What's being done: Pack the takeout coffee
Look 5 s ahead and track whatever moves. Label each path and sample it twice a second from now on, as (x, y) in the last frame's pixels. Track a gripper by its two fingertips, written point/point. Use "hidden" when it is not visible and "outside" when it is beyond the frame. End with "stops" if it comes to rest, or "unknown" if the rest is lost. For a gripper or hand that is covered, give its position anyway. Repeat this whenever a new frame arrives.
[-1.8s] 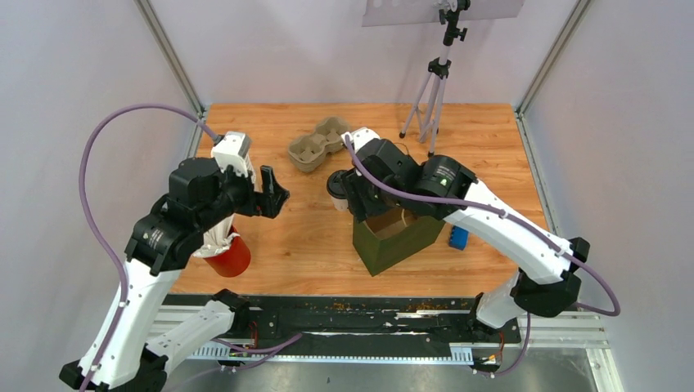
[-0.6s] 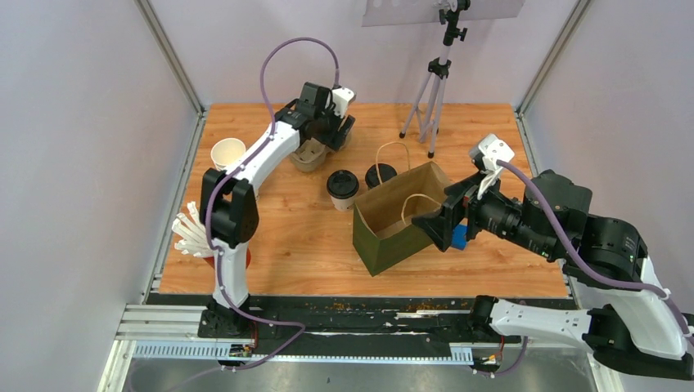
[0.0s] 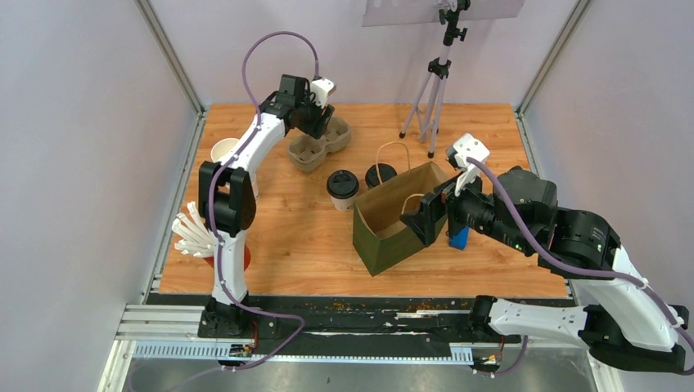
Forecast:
robot's left gripper: (312, 123)/(326, 132) (315, 136)/(326, 144) (315, 135)/(326, 143) (315, 130)/(327, 138) (312, 133)/(323, 141) stops

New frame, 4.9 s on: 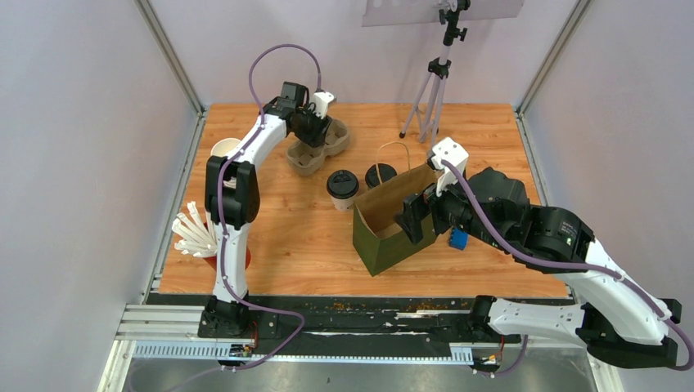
robot's left gripper: (313, 137)/(323, 144) (314, 137)/(323, 144) (313, 137)/(323, 144) (313, 137)/(323, 144) (314, 141)/(322, 146) (315, 139)/(322, 145) (315, 139)/(321, 143) (315, 139)/(320, 143) (314, 137)/(319, 141) (312, 127)/(318, 131) (315, 118)/(322, 121)
robot's right gripper: (394, 215)/(427, 190) (394, 215)/(427, 189) (395, 214)/(428, 189) (395, 214)/(428, 189) (397, 213)/(430, 189) (396, 213)/(430, 188) (396, 213)/(430, 188) (397, 213)/(431, 188) (398, 213)/(432, 188) (398, 213)/(432, 190) (400, 199)/(438, 190)

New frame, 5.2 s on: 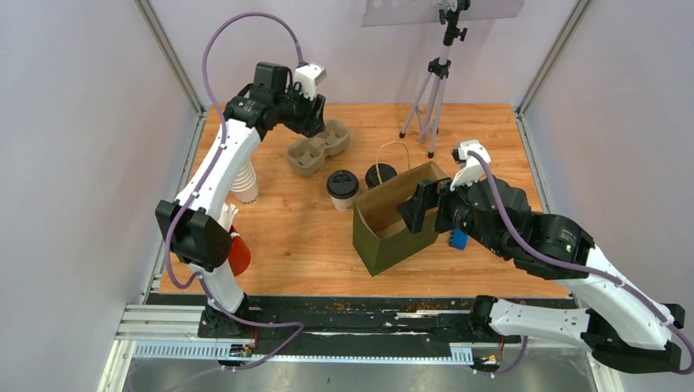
brown pulp cup carrier: (319, 145) (319, 145) (319, 145) (319, 145) (319, 145) (319, 145) (319, 145) (318, 144) (317, 142) (315, 136) (314, 120)
robot's left gripper: (310, 121)/(323, 128) (309, 129)/(324, 139) (309, 135)/(321, 144) (311, 135)/(322, 144) (312, 137)/(322, 145) (312, 137)/(322, 145) (312, 139)/(322, 146) (315, 140)/(321, 145) (314, 137)/(320, 141) (312, 134)/(319, 138) (312, 115)/(319, 119)

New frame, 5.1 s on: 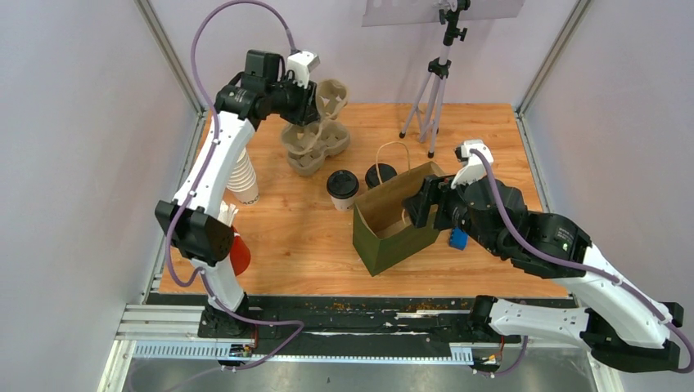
brown pulp cup carrier: (314, 117) (330, 140) (338, 156) (337, 160) (350, 167) (370, 173) (397, 174) (403, 172) (403, 182) (403, 193) (404, 196)
robot's left gripper: (312, 114)/(320, 118) (332, 130)/(339, 136) (335, 153)/(341, 160) (331, 158)/(338, 165) (345, 164)/(351, 172) (368, 170)/(373, 178) (396, 171)/(401, 179) (402, 169)/(408, 176) (401, 176)/(407, 183) (401, 190)/(406, 198) (404, 192)/(410, 199)
robot's right gripper: (405, 200)/(432, 196) (425, 197)/(455, 199) (417, 199)/(435, 212) (426, 200)/(433, 220) (427, 191)/(432, 212) (427, 191)/(430, 202) (433, 202)/(433, 203) (426, 202)/(426, 203) (430, 207)/(431, 208) (426, 209)/(426, 209) (430, 214)/(431, 215)

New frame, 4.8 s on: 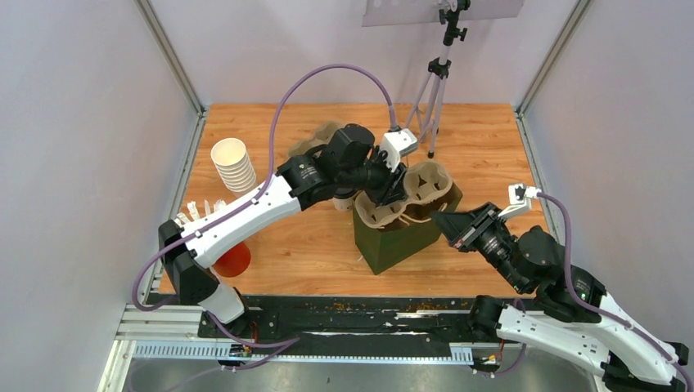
brown pulp cup carrier: (403, 194) (404, 198) (407, 208) (408, 211) (412, 215) (414, 225) (414, 225) (414, 225) (412, 230) (408, 238) (385, 242)
green paper bag: (404, 218) (403, 217) (407, 218) (408, 217) (410, 216) (414, 221) (414, 221) (414, 221) (412, 227) (405, 239) (379, 244)
robot's left gripper: (401, 189)/(407, 197) (404, 192)/(409, 199) (405, 201)/(411, 208) (404, 200)/(413, 212) (401, 184)/(420, 209) (394, 171)/(414, 198) (347, 187)/(371, 209) (353, 205)/(374, 218) (380, 206)/(384, 206) (363, 212)/(363, 212) (321, 222)/(321, 222)
robot's right gripper: (430, 213)/(431, 214) (431, 218)/(431, 218) (432, 221)/(433, 221) (432, 221)/(433, 221) (433, 222)/(434, 222) (437, 220)/(445, 223) (431, 208)/(453, 205) (432, 188)/(464, 178) (402, 210)/(429, 194) (392, 192)/(420, 176) (390, 178)/(415, 167)

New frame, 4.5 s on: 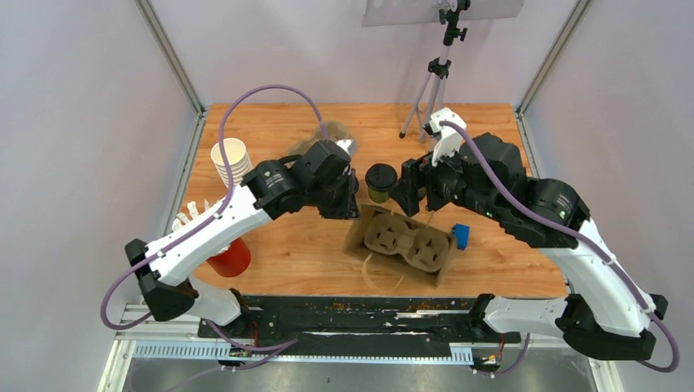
brown pulp cup carrier: (407, 241) (383, 242) (360, 243) (339, 242) (340, 241) (345, 243) (345, 243) (345, 243) (345, 243) (335, 248) (327, 251)
green paper bag: (400, 244) (377, 244) (355, 244) (336, 242) (340, 234) (345, 231) (346, 231) (347, 231) (347, 231) (334, 234) (325, 236)
robot's left gripper: (359, 214)/(359, 214) (320, 223)/(320, 223) (298, 214)/(298, 214) (295, 208)/(295, 208) (295, 213)/(295, 213) (272, 218)/(304, 205) (258, 227)/(287, 213) (294, 213)/(317, 210) (282, 228)/(307, 225) (288, 226)/(288, 226) (272, 230)/(273, 230)
robot's right gripper: (392, 191)/(419, 175) (388, 180)/(412, 169) (380, 192)/(403, 180) (388, 215)/(412, 205) (386, 230)/(406, 227) (375, 212)/(398, 208) (383, 174)/(411, 168) (394, 154)/(423, 149) (389, 150)/(416, 142) (379, 156)/(406, 144) (369, 174)/(391, 156)

